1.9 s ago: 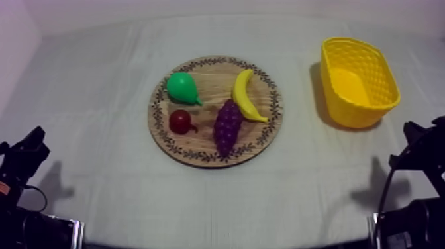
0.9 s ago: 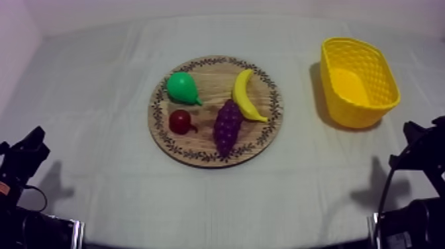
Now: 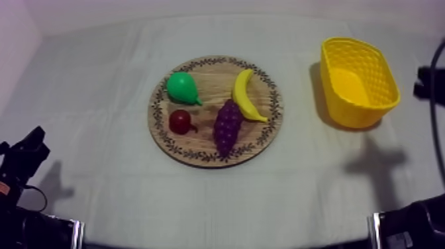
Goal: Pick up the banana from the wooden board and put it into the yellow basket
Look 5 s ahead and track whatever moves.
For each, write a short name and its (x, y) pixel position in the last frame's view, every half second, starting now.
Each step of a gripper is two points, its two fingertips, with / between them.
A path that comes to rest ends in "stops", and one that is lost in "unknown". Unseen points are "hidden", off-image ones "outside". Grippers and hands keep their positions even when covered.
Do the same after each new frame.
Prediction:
robot's right gripper: (419, 75)/(420, 75) outside outside (243, 9)/(244, 9) (245, 43)/(246, 43) (246, 67)/(247, 66) (239, 76)/(254, 73) (223, 85)/(269, 74) (225, 91)/(267, 80) (223, 93)/(262, 83) (226, 92)/(254, 84)

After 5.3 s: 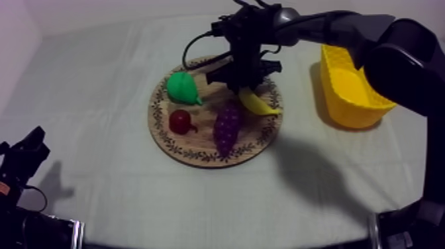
yellow toy banana: (253, 96) (254, 73) (294, 41) (351, 35) (389, 46) (377, 60) (365, 74) (355, 85) (350, 87) stops
robot's right gripper: (234, 93)/(249, 89) (229, 71)/(244, 67) (261, 26)/(278, 23) (349, 10)/(364, 9) (375, 33)/(388, 33) (353, 50)/(366, 50) (342, 70)/(355, 69) (336, 76)/(355, 76) (335, 65)/(355, 64) (348, 57)/(368, 58) (395, 75)/(399, 76)

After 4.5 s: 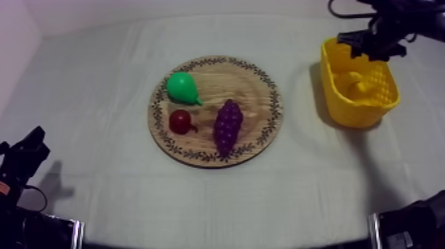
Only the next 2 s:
robot's right gripper: (348, 57)/(368, 58) (395, 75)/(399, 76) (393, 135)/(394, 134) (402, 131)/(402, 131) (404, 126)/(405, 125)

